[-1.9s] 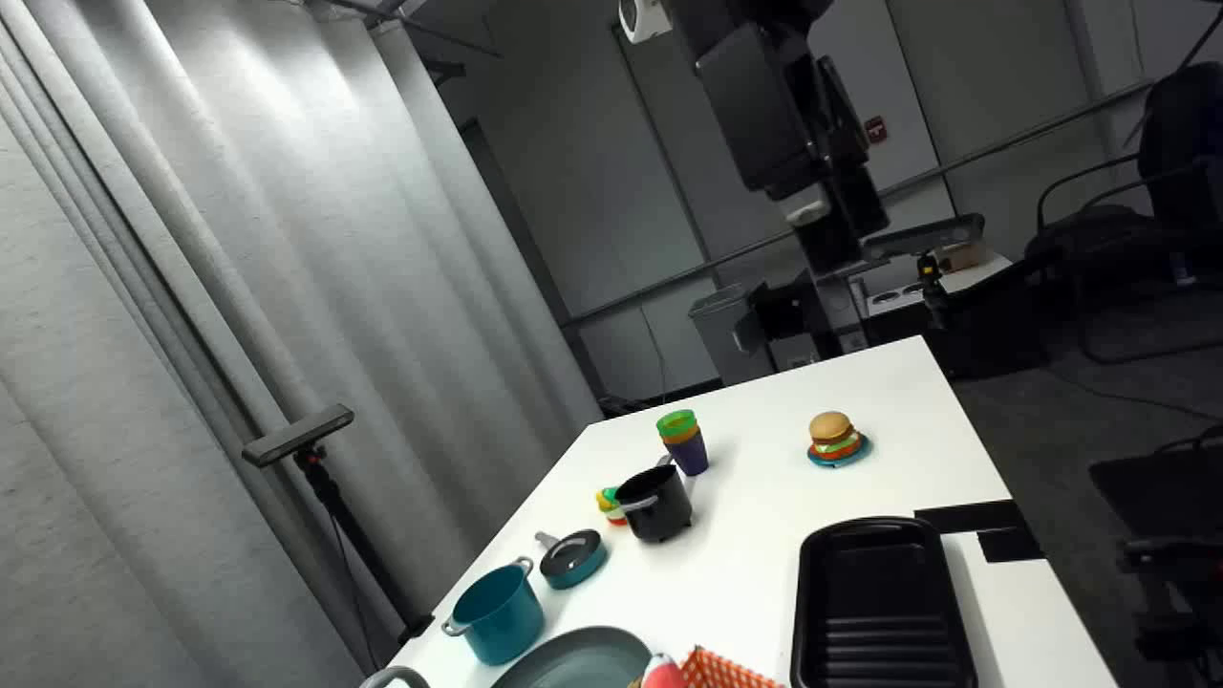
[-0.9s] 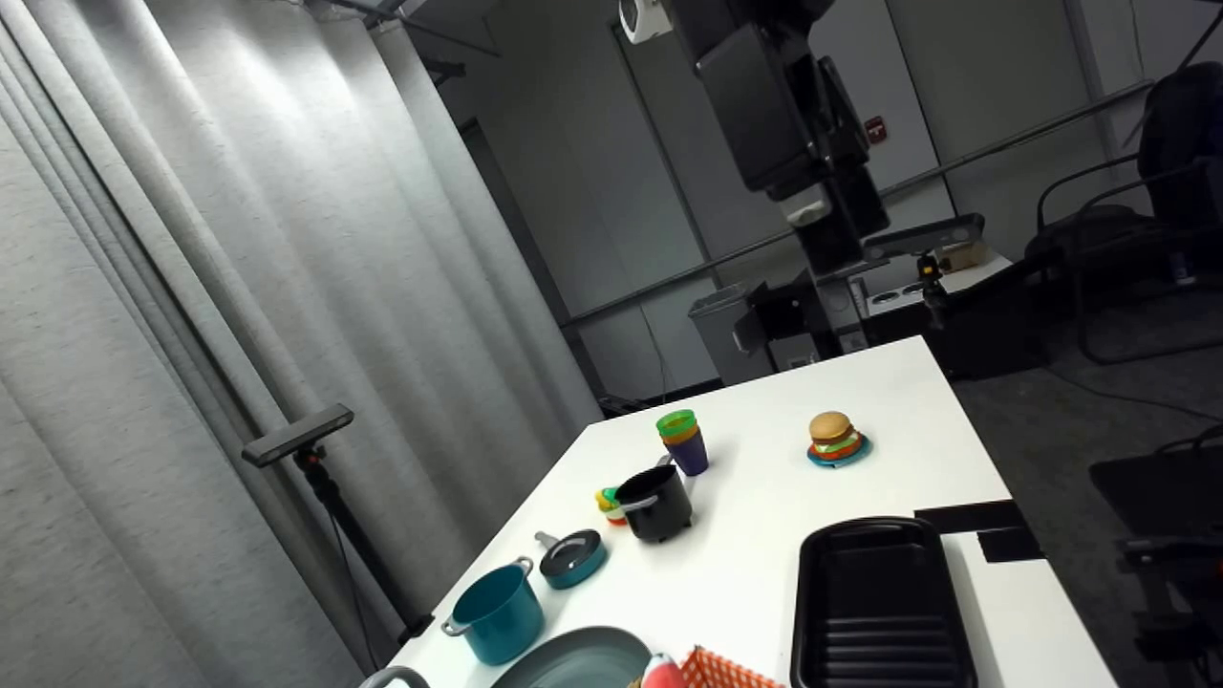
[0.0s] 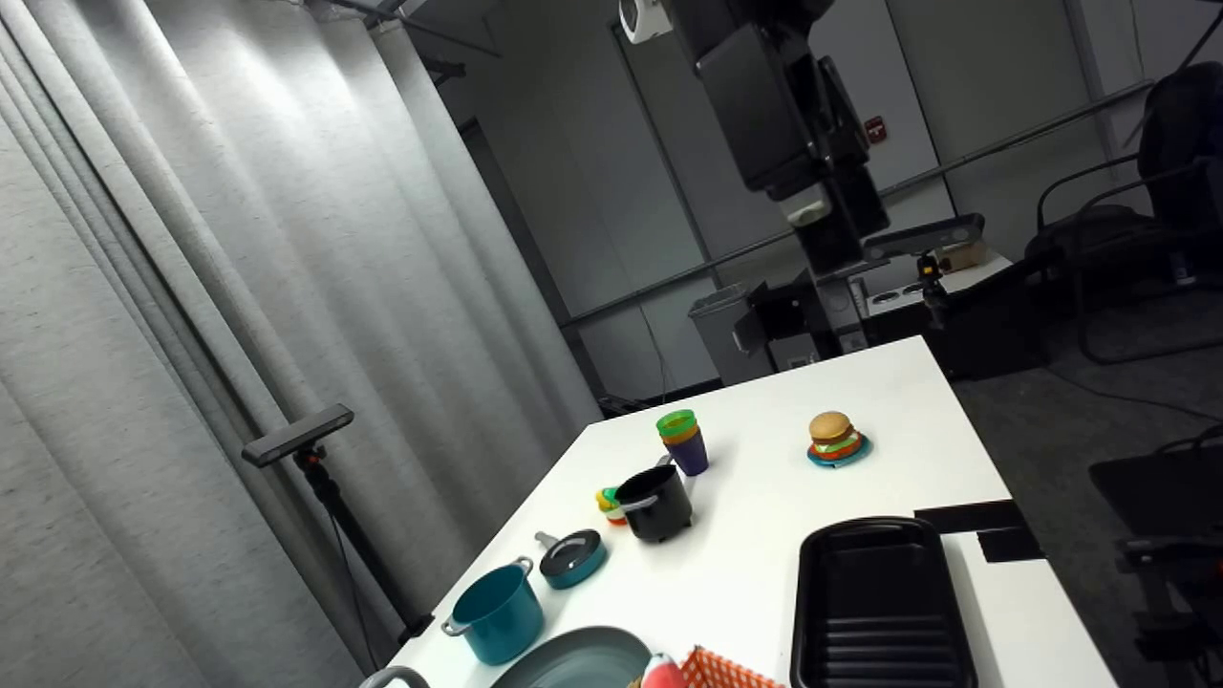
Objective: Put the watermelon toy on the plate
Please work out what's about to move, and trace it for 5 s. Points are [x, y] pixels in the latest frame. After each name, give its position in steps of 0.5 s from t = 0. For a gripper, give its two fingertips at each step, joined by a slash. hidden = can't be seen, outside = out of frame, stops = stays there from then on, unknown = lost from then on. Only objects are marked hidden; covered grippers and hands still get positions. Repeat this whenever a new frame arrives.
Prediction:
gripper: [871, 231]/[843, 264] [875, 241]/[849, 277] [880, 280]/[860, 331] [866, 347]/[846, 412] [847, 425]/[831, 508] [827, 501]/[811, 603] [805, 584]/outside [765, 649]/outside [739, 685]/outside [741, 664]/outside [747, 685]/outside

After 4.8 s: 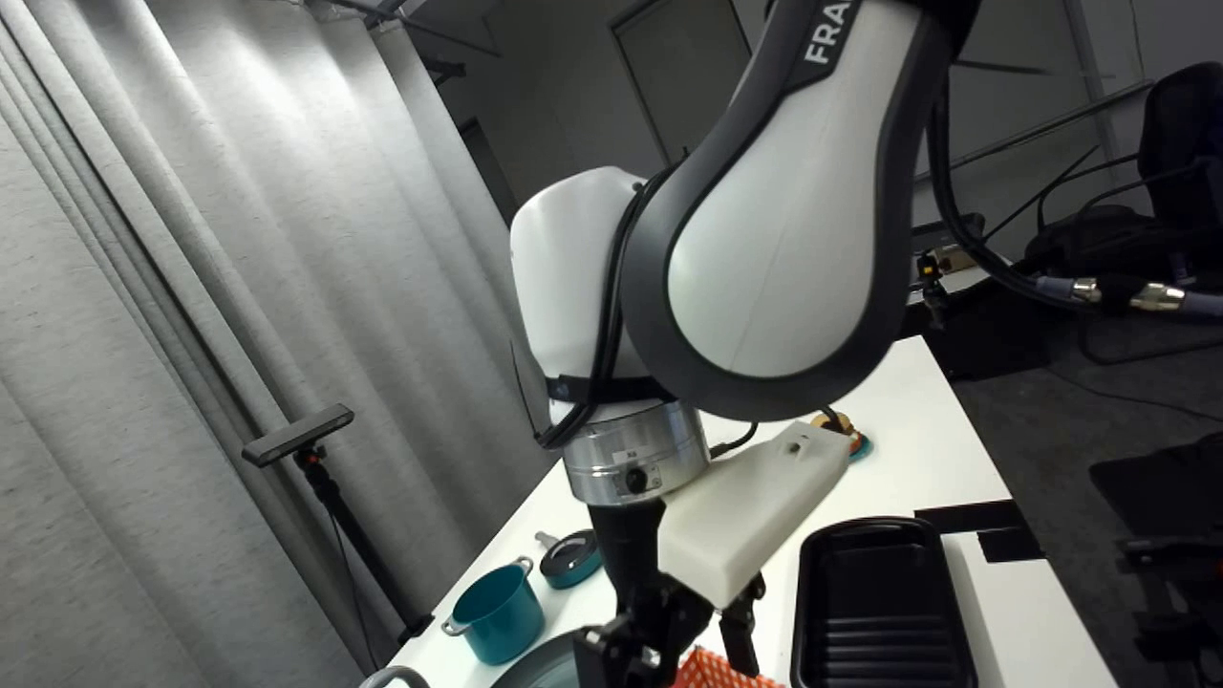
watermelon slice toy: [665, 680] [665, 680] [665, 680] hidden hidden hidden [661, 684] [655, 635] [642, 584] [615, 544] [596, 539]
gripper: [745, 675]/outside outside outside outside outside outside outside [677, 656]/[668, 672] [641, 584]/[632, 598] [612, 543]/[603, 554] [583, 532]/[576, 543]

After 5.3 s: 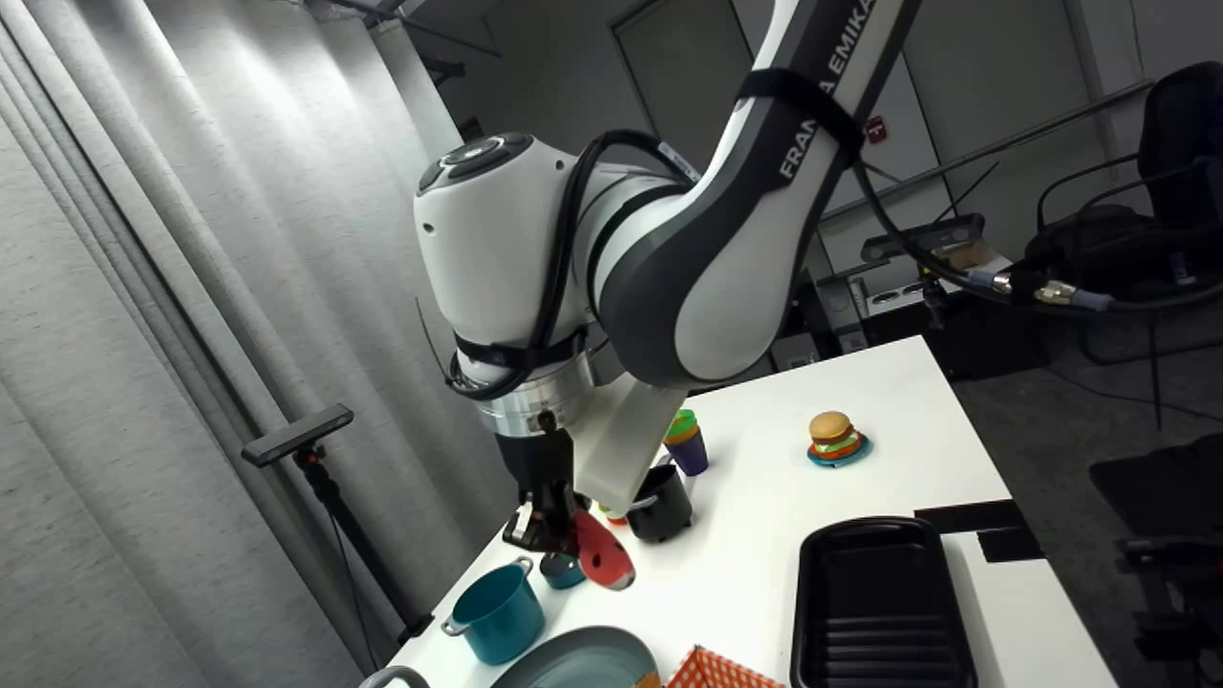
watermelon slice toy: [590, 547] [579, 573] [554, 592] [540, 605] [557, 647] [578, 662] [602, 657] stops
gripper: [580, 540]/[573, 552] [571, 563]/[565, 576] [548, 578]/[541, 590] [527, 594]/[520, 607] [528, 577]/[507, 618] [533, 558]/[491, 639] [538, 552]/[496, 632] [553, 536]/[513, 617] [583, 515]/[545, 600] [649, 507]/[612, 596] [715, 480]/[685, 566]

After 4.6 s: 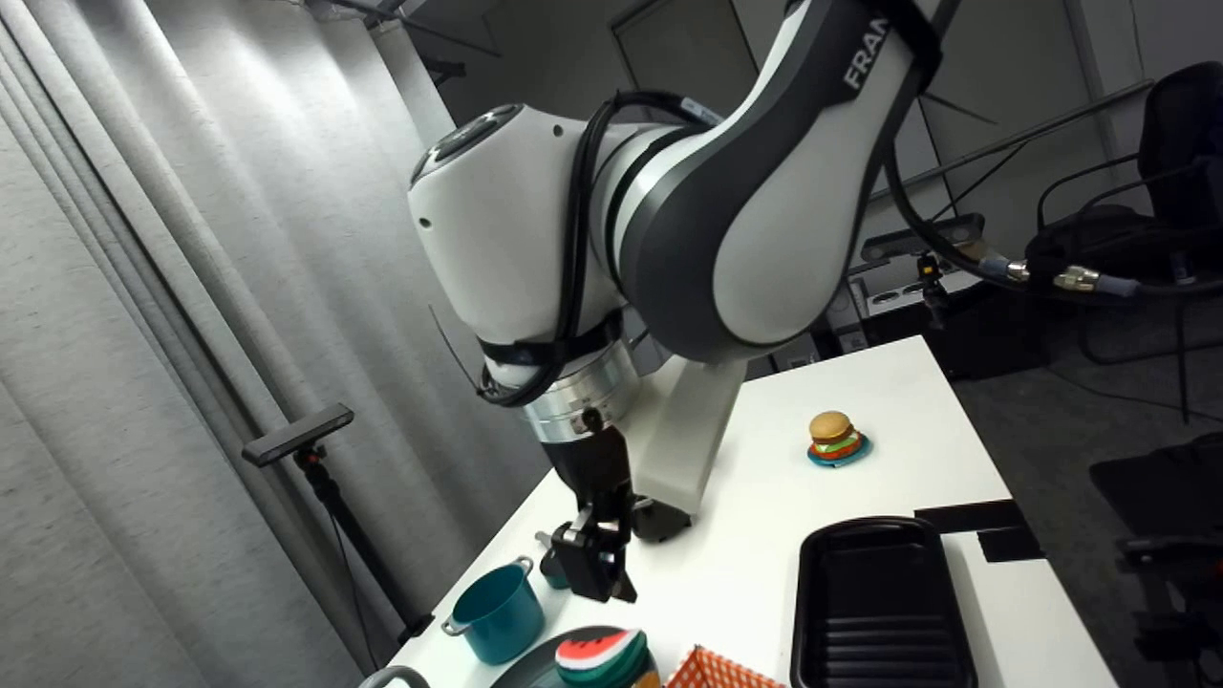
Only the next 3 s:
gripper: [664, 504]/[629, 593] [725, 472]/[697, 557] [778, 438]/[759, 518] [806, 418]/[794, 499] stops

